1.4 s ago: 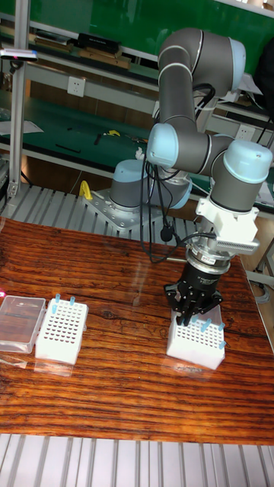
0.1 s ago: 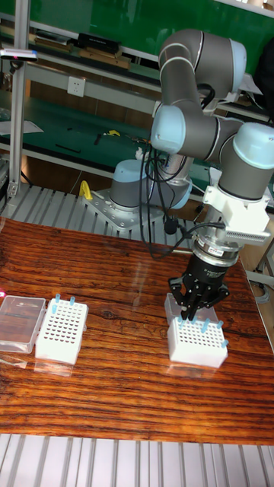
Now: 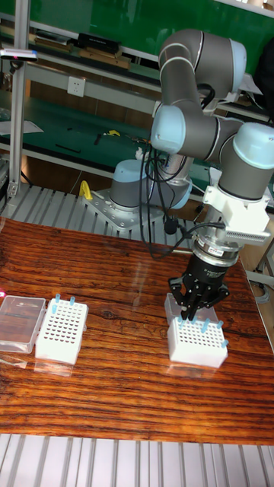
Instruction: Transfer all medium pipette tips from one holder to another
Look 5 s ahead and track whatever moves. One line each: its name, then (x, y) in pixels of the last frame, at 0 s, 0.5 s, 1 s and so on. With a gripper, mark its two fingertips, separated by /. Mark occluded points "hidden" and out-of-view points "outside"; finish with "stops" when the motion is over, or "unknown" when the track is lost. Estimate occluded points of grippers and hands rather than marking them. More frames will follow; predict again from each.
blue pipette tip: (184, 322) (172, 315) (161, 308) (150, 306) (138, 308) (126, 309) (85, 305) (59, 304) (57, 307) (54, 309) (54, 311)
black two-finger gripper: (184, 318)/(190, 319) (173, 311)/(179, 311) (162, 303)/(169, 304) (151, 301)/(157, 302) (139, 303)/(145, 303) (127, 305)/(133, 305) (85, 301)/(92, 301) (59, 299)/(66, 300) (56, 302)/(63, 302) (54, 305)/(61, 305) (53, 306)/(60, 306)

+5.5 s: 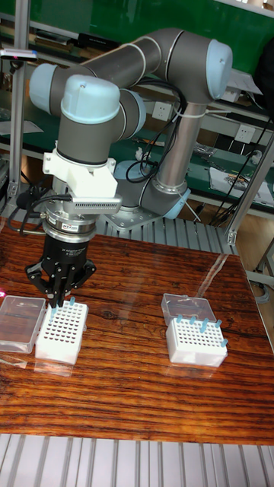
blue pipette tip: (54, 312) (52, 317) (51, 322) stops
black two-finger gripper: (53, 307)/(60, 306) (51, 308)/(63, 306) (49, 309)/(66, 306) (80, 311)/(95, 310) (111, 314)/(124, 313) (129, 313)/(141, 313) (145, 309)/(154, 309) (161, 308)/(170, 308) (177, 312)/(189, 312) (178, 315)/(190, 314) (175, 317)/(187, 317)

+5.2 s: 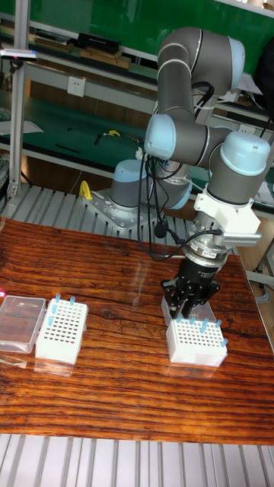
blue pipette tip: (179, 320) (179, 320) (179, 320) (180, 319) (180, 319) (179, 318) (177, 312) (175, 306) (170, 304) (160, 309) (133, 315)
black two-finger gripper: (174, 318)/(185, 318) (175, 320)/(185, 319) (176, 321)/(185, 320) (178, 319)/(185, 319) (179, 318)/(185, 318) (179, 316)/(185, 316) (178, 309)/(184, 309) (176, 302)/(182, 302) (171, 299)/(177, 299) (161, 303)/(168, 303) (134, 309)/(141, 309)

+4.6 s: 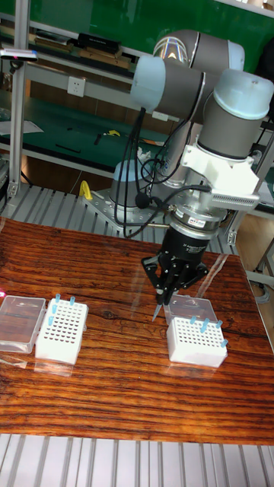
blue pipette tip: (158, 309) (127, 316) (93, 317) (57, 316) (54, 321) (52, 325) (51, 327) stops
black two-finger gripper: (159, 304)/(166, 304) (128, 310)/(134, 310) (94, 312)/(100, 312) (57, 311)/(64, 310) (54, 316)/(61, 315) (51, 320)/(59, 320) (50, 322)/(57, 321) (50, 321)/(57, 320) (50, 320)/(57, 319) stops

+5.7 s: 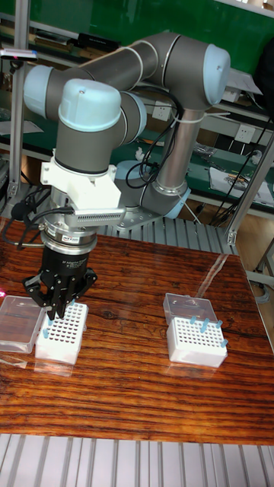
black two-finger gripper: (51, 319)/(61, 317) (74, 321)/(83, 320) (96, 323)/(105, 322) (123, 321)/(130, 321) (147, 317)/(152, 317) (149, 314)/(154, 313) (178, 317)/(184, 317) (199, 320)/(205, 320) (194, 318)/(202, 318) (189, 316)/(199, 316) (188, 318)/(199, 318)

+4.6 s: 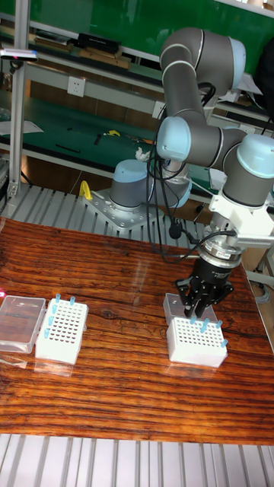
blue pipette tip: (193, 321) (193, 321) (193, 321) (194, 321) (195, 321) (195, 319) (195, 318) (198, 311) (194, 307) (179, 305) (165, 303)
black two-finger gripper: (188, 316)/(199, 315) (188, 318)/(199, 318) (189, 320)/(199, 320) (191, 321)/(199, 321) (193, 322)/(199, 322) (194, 318)/(200, 318) (196, 315)/(202, 315) (199, 307)/(205, 307) (195, 302)/(201, 302) (181, 300)/(187, 300) (166, 297)/(173, 297)

